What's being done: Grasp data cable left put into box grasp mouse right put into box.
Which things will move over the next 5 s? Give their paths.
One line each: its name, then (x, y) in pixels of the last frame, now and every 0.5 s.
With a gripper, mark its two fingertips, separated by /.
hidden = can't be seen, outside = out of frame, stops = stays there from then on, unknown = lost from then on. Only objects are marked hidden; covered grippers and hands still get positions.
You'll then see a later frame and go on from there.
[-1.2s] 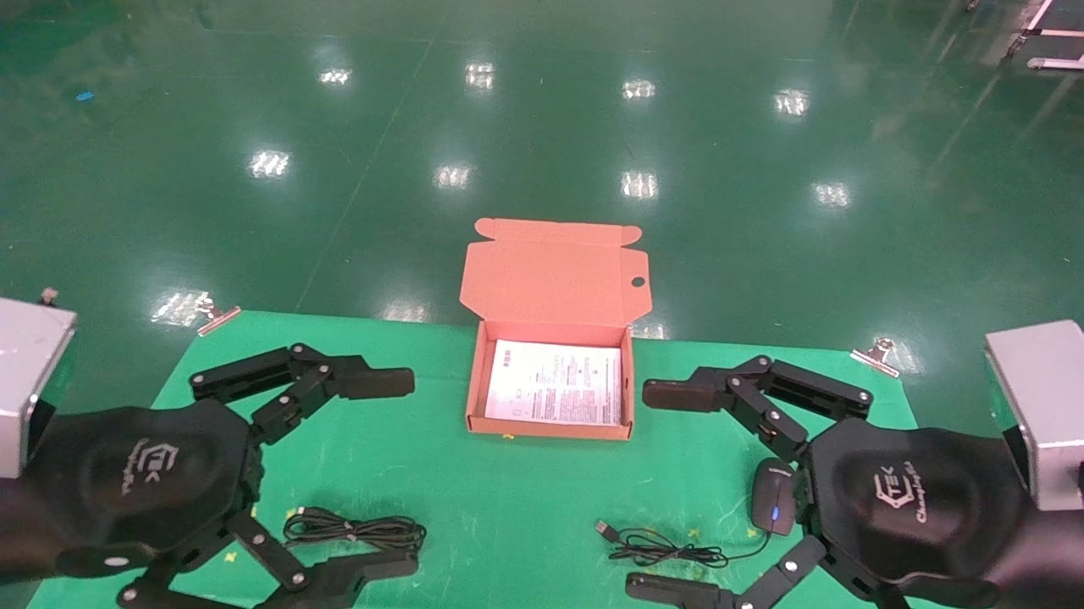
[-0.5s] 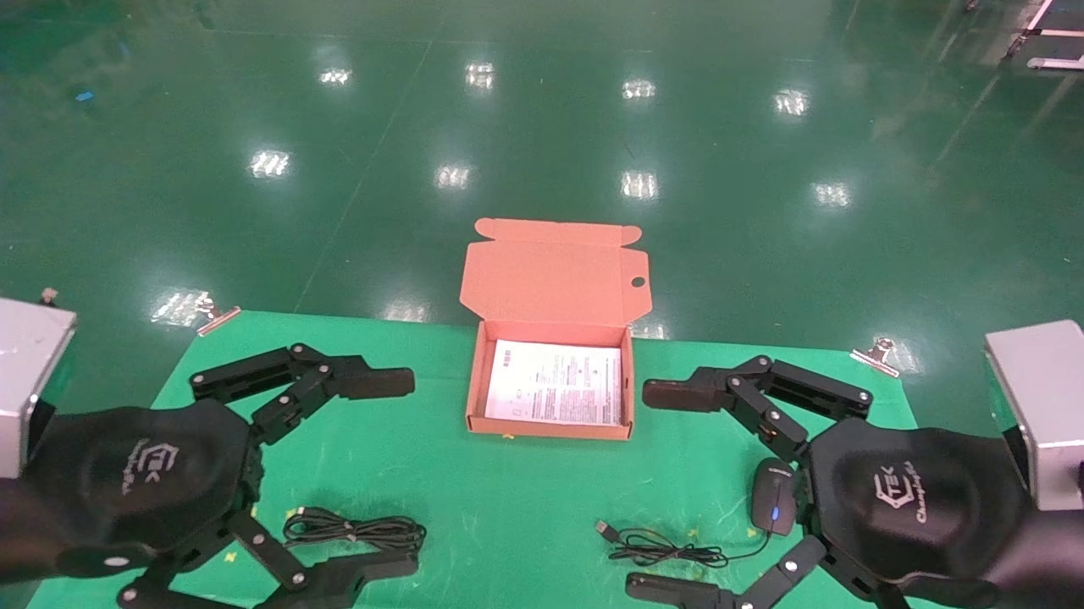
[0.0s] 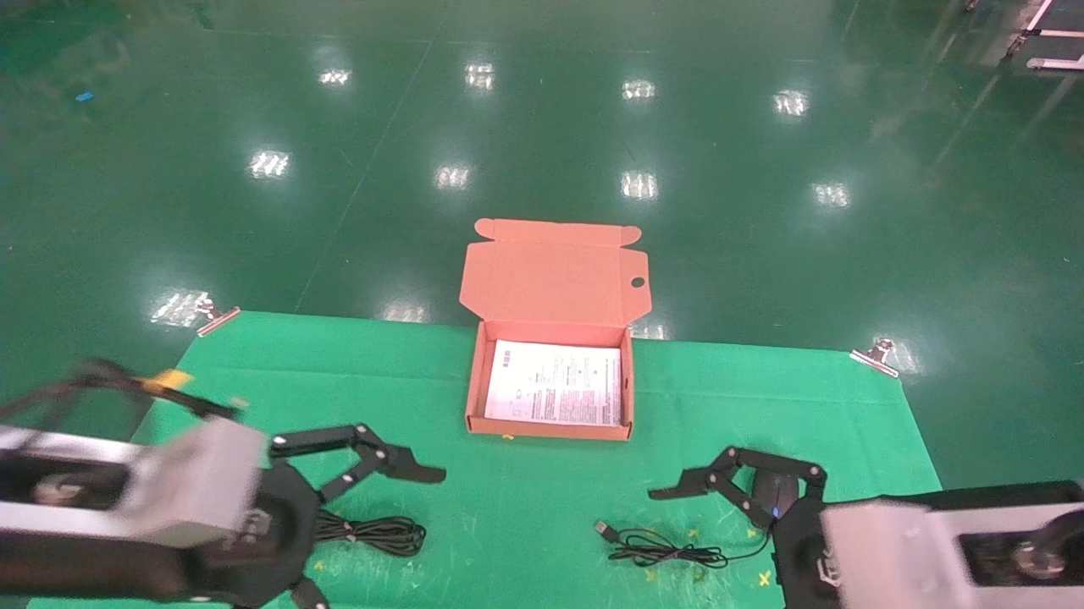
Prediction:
coiled black data cable: (354, 531) (354, 531) (354, 531) (354, 531) (354, 531) (355, 531) (357, 530) (354, 516) (349, 494) (362, 289) (391, 185)
black wired mouse: (774, 496) (774, 496) (774, 496) (774, 496) (774, 496) (774, 496) (773, 496) (766, 486) (755, 469) (649, 298) (577, 234)
robot's left gripper: outside/(434, 478) outside/(405, 520) (342, 579)/(371, 502) (345, 574)/(361, 503) (340, 568)/(352, 503) (344, 563)/(354, 509) (350, 551)/(355, 522) (353, 542)/(355, 531) (346, 502)/(347, 496) (360, 274)/(360, 269) (379, 200)/(379, 194)
robot's right gripper: outside/(656, 496) outside/(700, 539) (756, 600)/(711, 529) (718, 588)/(687, 521) (711, 576)/(683, 513) (706, 571)/(683, 518) (699, 561)/(685, 530) (694, 552)/(688, 539) (700, 500)/(699, 496) (643, 210)/(643, 206) (567, 123)/(567, 119)

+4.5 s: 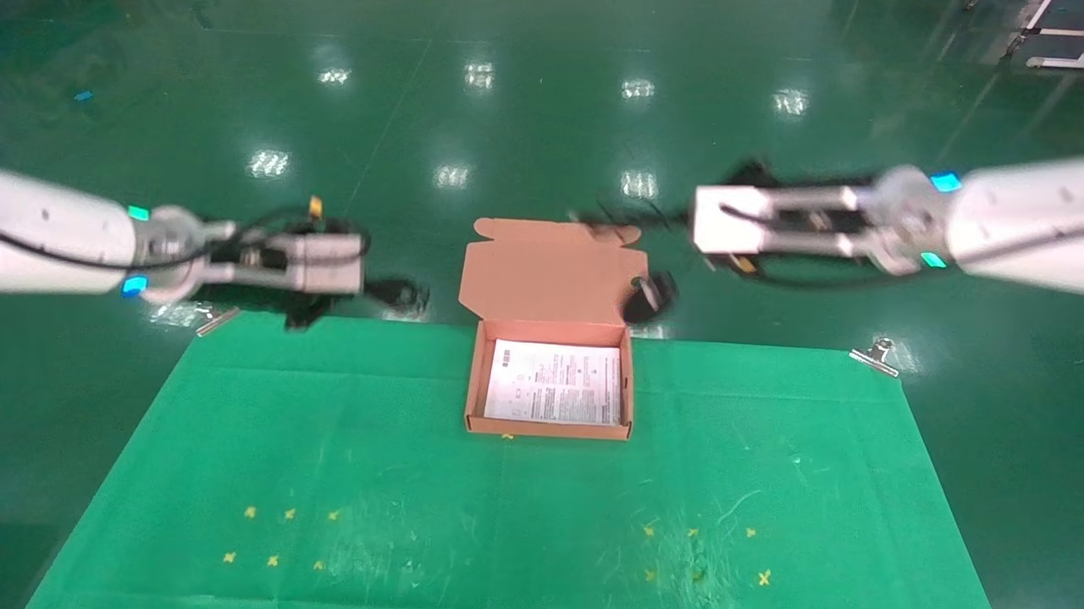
coiled black data cable: (362, 289) (391, 185) (375, 222) (293, 284) (261, 299) (284, 302) (317, 304) (474, 315) (525, 350) (557, 352) (549, 365)
black wired mouse: (649, 298) (577, 234) (602, 242) (560, 321) (517, 359) (517, 379) (527, 398) stops
robot's left gripper: (360, 274)/(360, 269) (379, 200)/(379, 194) (343, 262)/(342, 257) (272, 296)/(272, 292) (237, 304)/(237, 299) (236, 305)/(236, 300) (341, 309)/(340, 304) (475, 331)/(475, 327) (517, 353)/(517, 349) (543, 353)/(543, 349) (536, 333)/(535, 321)
robot's right gripper: (643, 210)/(643, 206) (567, 123)/(567, 119) (565, 189)/(565, 185) (534, 255)/(534, 252) (512, 296)/(513, 293) (538, 348)/(539, 344) (577, 325)/(583, 312) (714, 262)/(732, 218) (752, 273)/(778, 209) (757, 276)/(785, 205) (748, 260)/(777, 188)

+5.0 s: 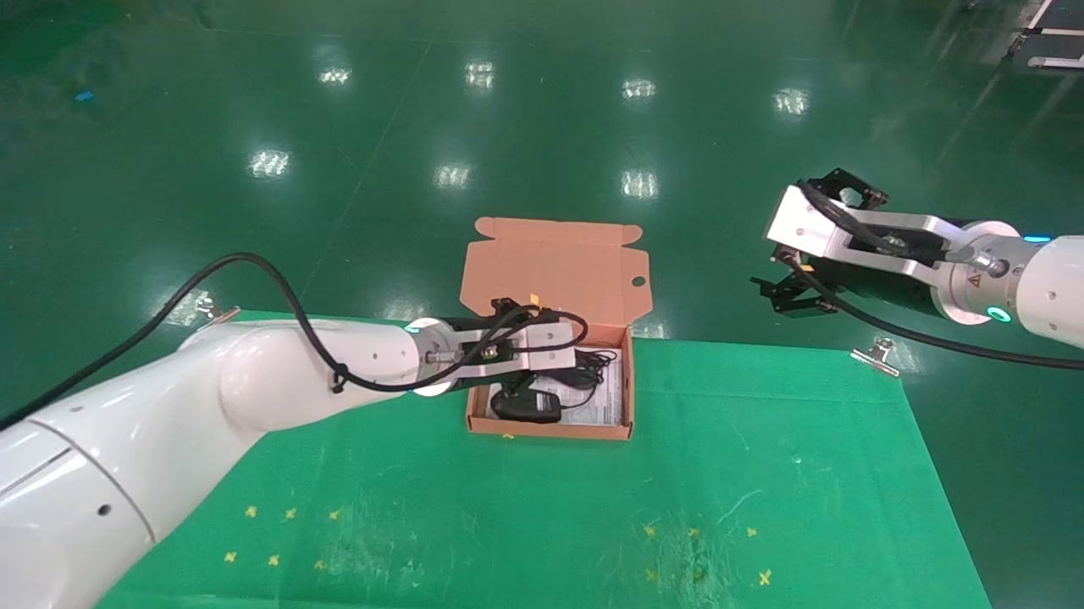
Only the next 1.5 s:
robot's left gripper: (536, 333)/(535, 321) (517, 280)/(512, 247) (517, 342)/(499, 290) (519, 388)/(493, 328)
robot's right gripper: (748, 260)/(777, 188) (737, 220)/(764, 144) (711, 301)/(740, 232) (671, 385)/(699, 317)

